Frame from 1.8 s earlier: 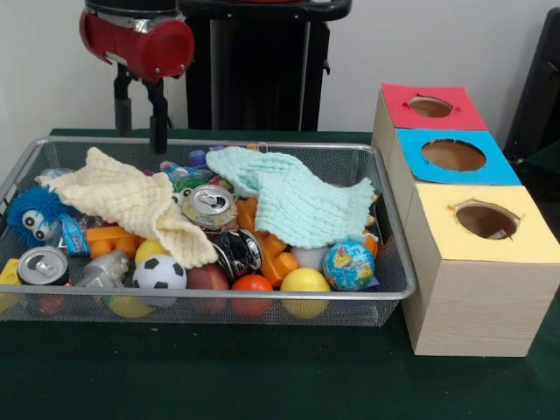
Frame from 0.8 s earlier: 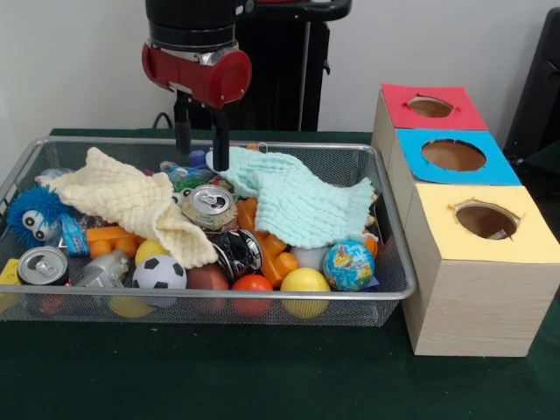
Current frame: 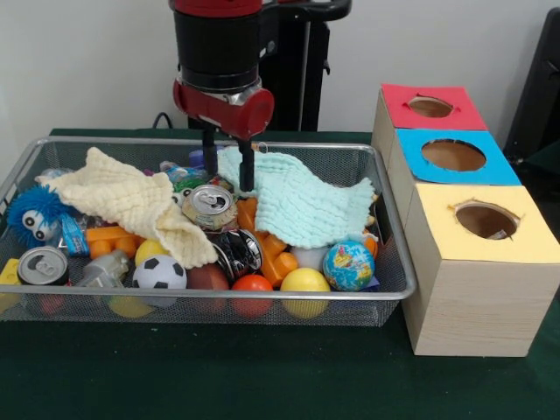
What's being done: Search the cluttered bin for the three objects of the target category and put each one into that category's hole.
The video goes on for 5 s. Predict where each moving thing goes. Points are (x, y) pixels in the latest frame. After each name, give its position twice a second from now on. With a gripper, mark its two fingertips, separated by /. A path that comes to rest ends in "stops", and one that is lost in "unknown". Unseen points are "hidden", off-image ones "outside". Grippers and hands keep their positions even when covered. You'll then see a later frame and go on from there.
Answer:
cream cloth: (130, 204) (130, 204) (130, 204) (130, 204) (130, 204) (130, 204) (130, 204) (130, 206) (130, 208) (135, 205) (138, 180)
gripper: (232, 187)/(206, 174) (266, 181)/(237, 169) (254, 164)/(223, 152) (183, 163)/(156, 149) (114, 182)/(92, 166) (102, 205)/(82, 190) (123, 215)/(104, 200) (147, 225)/(127, 211) (158, 234)/(138, 220) (142, 219)/(142, 219) (124, 175)/(124, 175)

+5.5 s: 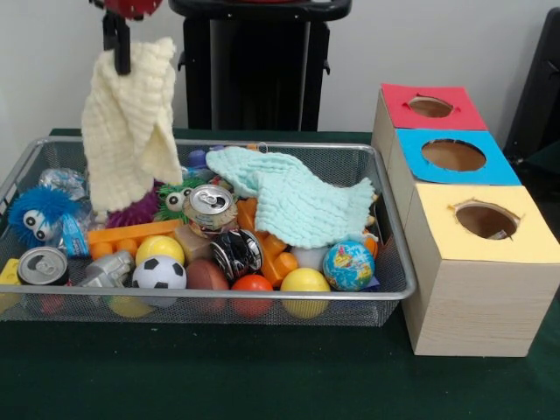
cream cloth: (130, 127) (94, 94) (74, 133) (77, 170) (93, 190) (102, 200) stops
gripper: (111, 84)/(111, 84) (85, 29)/(85, 29) (65, 46)/(65, 46) (52, 124)/(52, 124) (84, 151)/(77, 147) (106, 155)/(82, 139) (91, 123)/(65, 107) (123, 104)/(94, 90) (203, 120)/(170, 107) (244, 141)/(213, 129) (262, 164)/(233, 153)

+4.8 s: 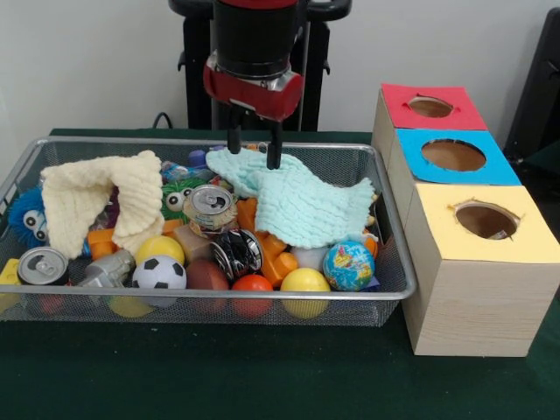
mint green cloth: (293, 197) (293, 197) (293, 198) (294, 195) (291, 189) (283, 168) (235, 135) (133, 136) (96, 151) (101, 221) (101, 238)
gripper: (257, 162)/(227, 151) (275, 166)/(248, 156) (295, 186)/(268, 177) (298, 213)/(272, 204) (286, 207)/(285, 207) (278, 159)/(277, 158) (237, 104)/(235, 104) (130, 101)/(129, 100) (69, 112)/(68, 111) (87, 148)/(76, 142) (111, 163)/(85, 150)

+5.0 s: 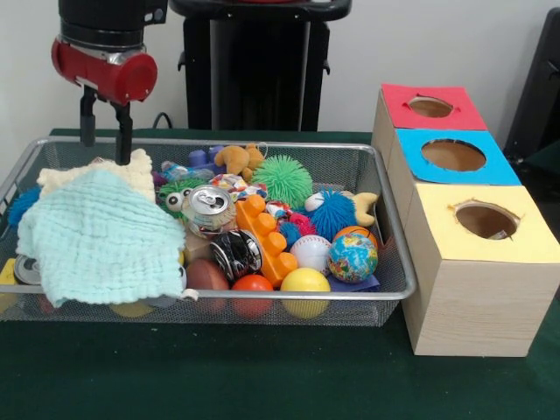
gripper: (111, 162)/(85, 148) (110, 132)/(82, 119) (154, 122)/(125, 110) (208, 148)/(179, 137) (239, 169)/(213, 159) (242, 162)/(217, 151) (215, 158)/(193, 146) (195, 178)/(175, 165) (192, 178)/(173, 166) (193, 149)/(172, 136) (188, 149)/(169, 136)

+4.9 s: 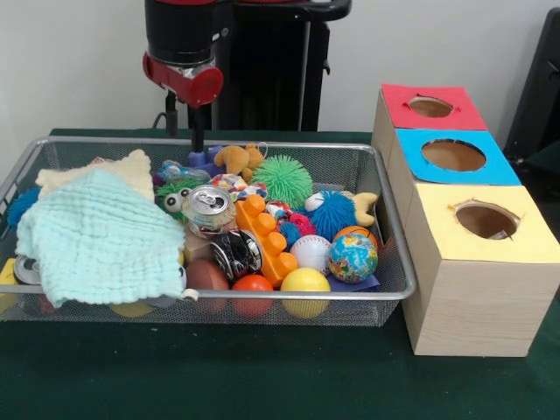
gripper: (189, 143)/(169, 130) (189, 178)/(170, 166) (204, 190)/(186, 179) (219, 179)/(201, 168) (226, 174)/(208, 163) (238, 173)/(220, 163) (250, 181)/(231, 171) (254, 184)/(235, 174) (259, 179)/(239, 170) (259, 183)/(239, 174) (252, 182)/(232, 172)

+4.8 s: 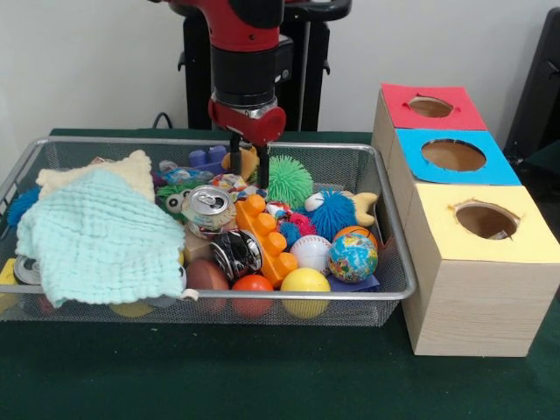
multicoloured polka-dot cloth: (236, 190) (236, 190) (236, 190) (239, 191) (239, 192) (237, 190) (236, 188) (230, 180) (240, 163) (272, 137) (305, 107)
crushed beige can: (210, 211) (210, 211) (210, 211) (210, 211) (210, 211) (208, 212) (206, 213) (197, 217) (196, 218) (200, 215) (200, 215)
gripper: (254, 183)/(234, 172) (238, 176)/(218, 165) (227, 180)/(209, 169) (231, 186)/(213, 175) (227, 187)/(220, 182) (224, 186)/(224, 186) (222, 185)/(222, 185) (210, 166)/(210, 166) (233, 132)/(233, 132) (264, 103)/(264, 103) (302, 68)/(302, 68)

